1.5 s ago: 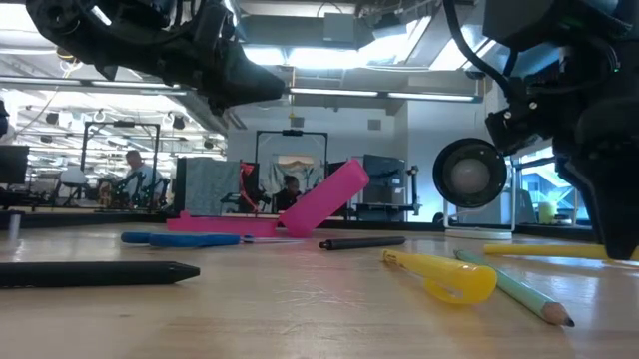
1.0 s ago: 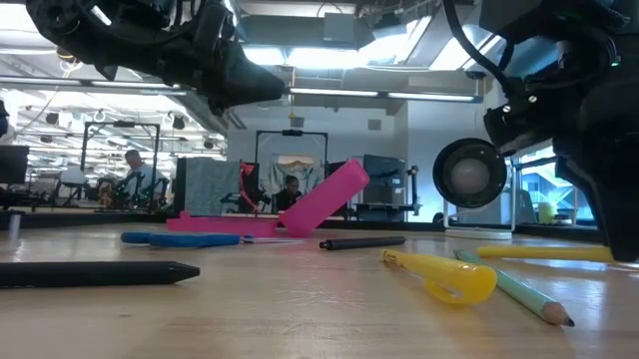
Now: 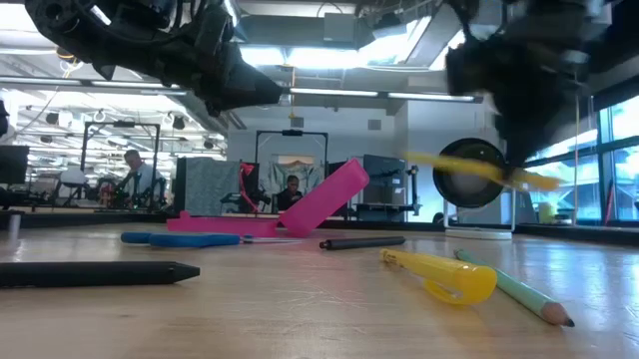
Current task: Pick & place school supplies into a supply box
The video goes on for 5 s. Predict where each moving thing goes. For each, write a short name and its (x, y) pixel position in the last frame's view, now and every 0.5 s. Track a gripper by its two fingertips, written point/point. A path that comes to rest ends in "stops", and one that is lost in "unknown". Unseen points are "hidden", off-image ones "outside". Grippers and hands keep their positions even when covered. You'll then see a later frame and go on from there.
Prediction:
pink supply box: (292, 206) (292, 206) (292, 206) (298, 207) (307, 207) (314, 205) stops
yellow pen: (482, 171) (409, 154) (336, 138) (331, 168) (337, 192) hidden hidden hidden hidden hidden hidden
robot's left gripper: (279, 98)/(281, 93) (270, 107)/(274, 102) (264, 114)/(269, 110) (263, 118)/(267, 114) (263, 117)/(267, 114) (263, 117)/(267, 114) (263, 118)/(267, 114) (263, 118)/(267, 114) (262, 120)/(266, 117) (255, 133)/(259, 130) (256, 130)/(260, 127)
robot's right gripper: (495, 177)/(496, 180) (350, 104)/(353, 109) (322, 139)/(326, 143) (330, 184)/(335, 185) (355, 211)/(360, 211) (361, 224)/(366, 224) (360, 232)/(367, 232) (356, 228)/(367, 229) (343, 206)/(354, 206) (354, 154)/(362, 154) (533, 132)/(542, 138)

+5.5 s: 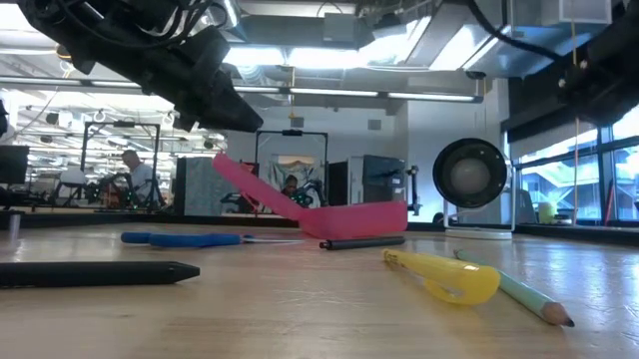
black pen: hidden hidden hidden hidden hidden (629, 250) (615, 250) (607, 257) stops
robot's right gripper: outside outside outside outside outside outside (613, 260)/(615, 260) (617, 274)/(619, 272) (623, 276)/(625, 274) stops

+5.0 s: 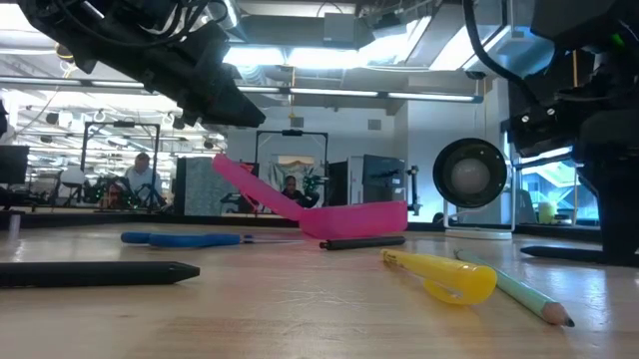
black pen: (607, 257) (609, 253) (485, 155) (391, 157) hidden hidden hidden hidden hidden hidden hidden
robot's left gripper: (260, 123)/(264, 120) (260, 123)/(264, 120) (261, 124)/(264, 121) (245, 111)/(244, 102) (211, 136)/(213, 127) (182, 134)/(184, 122) (185, 130)/(187, 117) (108, 155)/(112, 148) outside outside outside
robot's right gripper: (623, 276)/(622, 274) (620, 256)/(619, 255) (461, 152)/(463, 153) (350, 129)/(354, 131) (342, 192)/(346, 193) (345, 212)/(349, 212) (342, 209)/(350, 209) (347, 138)/(353, 141) (364, 143)/(368, 145) (409, 132)/(410, 135) (429, 98)/(429, 105)

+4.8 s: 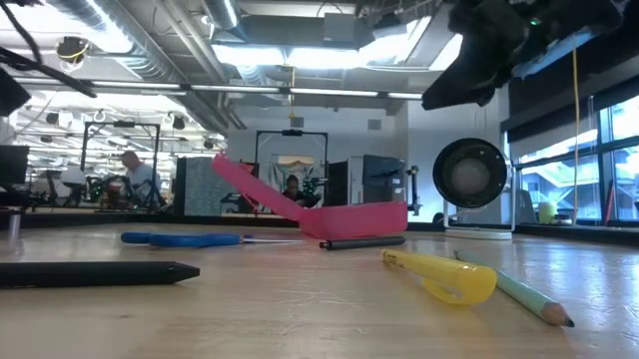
black pen: hidden hidden hidden hidden hidden hidden (33, 197) (149, 111) (280, 48) (319, 35) (326, 33)
robot's left gripper: outside outside outside outside outside outside outside (192, 86)/(193, 81) (293, 36)/(293, 34) (332, 4)/(332, 2) outside
robot's right gripper: (424, 100)/(424, 107) (429, 97)/(428, 104) (428, 96)/(428, 103) (428, 96)/(428, 103) (428, 96)/(428, 103) (429, 98)/(429, 104) (429, 97)/(428, 104) (427, 95)/(426, 102) (383, 39)/(377, 51) (357, 42)/(352, 53) (338, 36)/(334, 48)

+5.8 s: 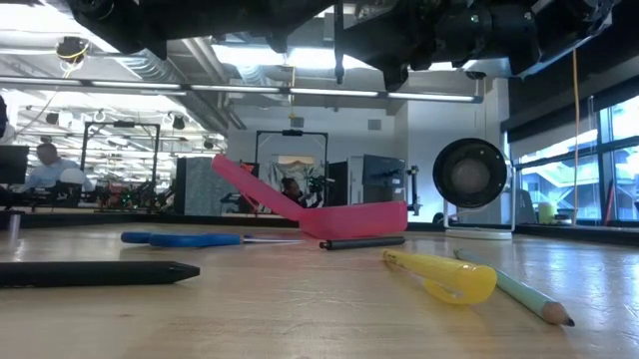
black pen: (338, 30) (338, 27) (338, 24) (338, 24) (339, 26) (339, 24) (339, 22) (340, 24) (343, 47) (357, 117) (356, 161)
robot's left gripper: outside outside outside outside outside outside outside outside (339, 19)/(340, 9) (316, 96)/(323, 92) (310, 109)/(317, 105)
robot's right gripper: (337, 39)/(335, 45) (337, 35)/(335, 41) (340, 24)/(335, 38) (339, 24)/(334, 44) (339, 25)/(333, 44) (339, 24)/(333, 43) (337, 30)/(334, 45) (336, 39)/(335, 42) (337, 65)/(337, 68) (357, 133)/(359, 136) (363, 171)/(366, 173)

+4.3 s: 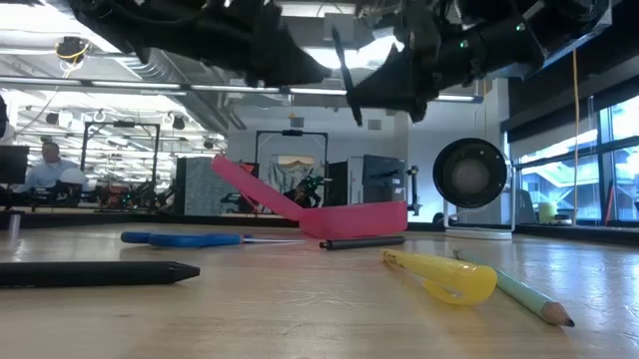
black pen: (346, 77) (359, 149) (354, 168) hidden hidden hidden hidden hidden hidden hidden hidden
robot's left gripper: (323, 77)/(329, 72) (310, 112)/(316, 109) (300, 117)/(304, 110) (291, 121)/(293, 114) (291, 121)/(293, 114) (289, 125)/(291, 118) (285, 130)/(286, 124) stops
robot's right gripper: (347, 100)/(348, 103) (363, 156)/(366, 159) (359, 201)/(362, 202) (360, 224)/(363, 224) (359, 224)/(365, 224) (355, 183)/(360, 183) (385, 149)/(380, 152) (388, 197)/(378, 197) (356, 219)/(345, 216) (355, 219)/(335, 212) (350, 219)/(328, 213)

